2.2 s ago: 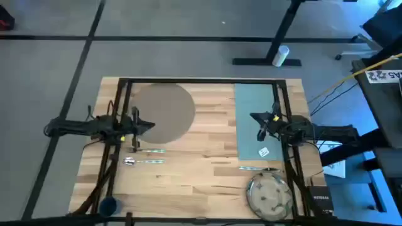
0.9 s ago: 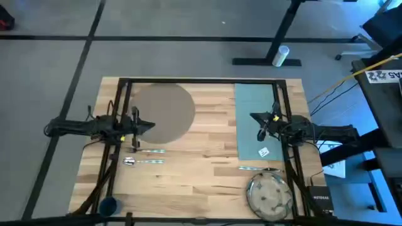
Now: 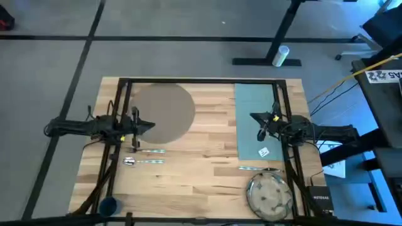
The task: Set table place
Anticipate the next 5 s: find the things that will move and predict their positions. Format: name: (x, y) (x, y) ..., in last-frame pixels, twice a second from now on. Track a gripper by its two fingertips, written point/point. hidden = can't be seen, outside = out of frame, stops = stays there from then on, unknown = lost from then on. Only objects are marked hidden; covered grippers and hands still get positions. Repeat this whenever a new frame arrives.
teal rectangular placemat: (258, 121) (258, 121) (258, 121) (258, 121) (258, 121) (258, 121) (258, 121) (258, 121) (257, 121) (250, 127) (239, 136)
right gripper: (250, 114)/(250, 115) (250, 113)/(250, 115) (250, 116)/(250, 118) (258, 119)/(257, 121) (273, 114)/(272, 116) (259, 99)/(258, 101) (244, 98)/(245, 111) (243, 97)/(242, 110) (244, 96)/(241, 105) (233, 108)/(233, 111) (221, 120)/(221, 123)

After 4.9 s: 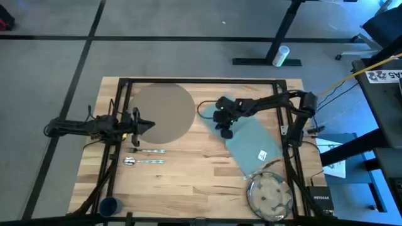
teal rectangular placemat: (241, 135) (233, 139) (232, 140) (232, 140) (232, 140) (232, 140) (231, 139) (227, 137) (222, 137) (215, 137) (209, 137)
left gripper: (155, 122)/(155, 124) (159, 125)/(159, 127) (169, 125)/(169, 126) (179, 123)/(179, 125) (189, 122)/(189, 124) (197, 122)/(197, 124) (196, 124)/(196, 126) (193, 128)/(193, 130) (187, 133)/(187, 135) (179, 135)/(179, 137) (173, 134)/(174, 138)
right gripper: (222, 119)/(222, 122) (213, 125)/(214, 128) (207, 122)/(212, 133) (218, 126)/(224, 139) (234, 132)/(240, 146) (248, 139)/(252, 151) (251, 143)/(252, 148) (251, 140)/(252, 142) (250, 137)/(251, 139) (247, 136)/(247, 138) (243, 134)/(244, 139)

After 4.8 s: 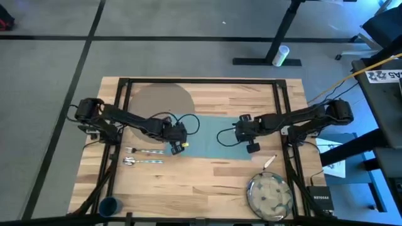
left gripper: (173, 135)/(174, 137) (173, 131)/(174, 140) (173, 128)/(173, 144) (174, 126)/(173, 143) (174, 126)/(174, 143) (175, 127)/(174, 143) (175, 127)/(174, 143) (175, 127)/(174, 143) (174, 127)/(173, 143) (173, 133)/(173, 138) (172, 132)/(172, 136)

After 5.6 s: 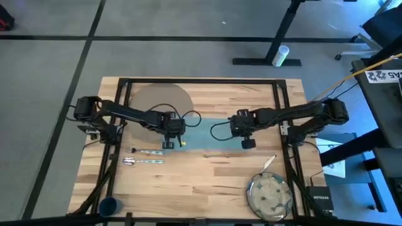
teal rectangular placemat: (207, 134) (207, 131) (207, 132) (207, 135) (207, 135) (207, 135) (207, 133) (206, 130) (206, 126) (205, 114) (203, 109)
left gripper: (170, 131)/(170, 133) (171, 127)/(171, 130) (171, 126)/(171, 133) (171, 125)/(170, 140) (172, 127)/(172, 141) (173, 130)/(173, 139) (172, 129)/(172, 132) (170, 125)/(170, 127) (168, 121)/(168, 123) (166, 112)/(166, 114) (164, 107)/(164, 109)
right gripper: (242, 130)/(242, 132) (242, 129)/(243, 131) (242, 129)/(243, 131) (242, 129)/(243, 131) (242, 129)/(243, 131) (242, 129)/(243, 131) (243, 128)/(243, 130) (244, 126)/(244, 128) (245, 123)/(245, 125) (245, 114)/(245, 116) (245, 107)/(245, 111)

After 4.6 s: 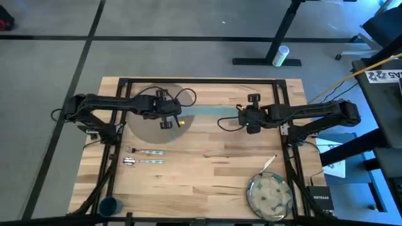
teal rectangular placemat: (205, 112) (202, 108) (198, 110) (194, 112) (192, 112) (192, 112) (192, 112) (192, 112) (194, 112) stops
left gripper: (166, 110)/(166, 112) (164, 106)/(164, 108) (161, 106)/(162, 108) (159, 106)/(160, 108) (160, 107)/(161, 109) (160, 107)/(161, 109) (160, 107)/(161, 109) (159, 107)/(160, 108) (156, 106)/(158, 107) stops
right gripper: (245, 112)/(245, 114) (245, 105)/(245, 110) (245, 107)/(245, 117) (244, 109)/(244, 124) (235, 114)/(235, 129) (226, 109)/(227, 123) (225, 112)/(225, 121) (227, 115)/(227, 117) (232, 115)/(232, 117) (236, 118)/(236, 120) (236, 119)/(236, 121)

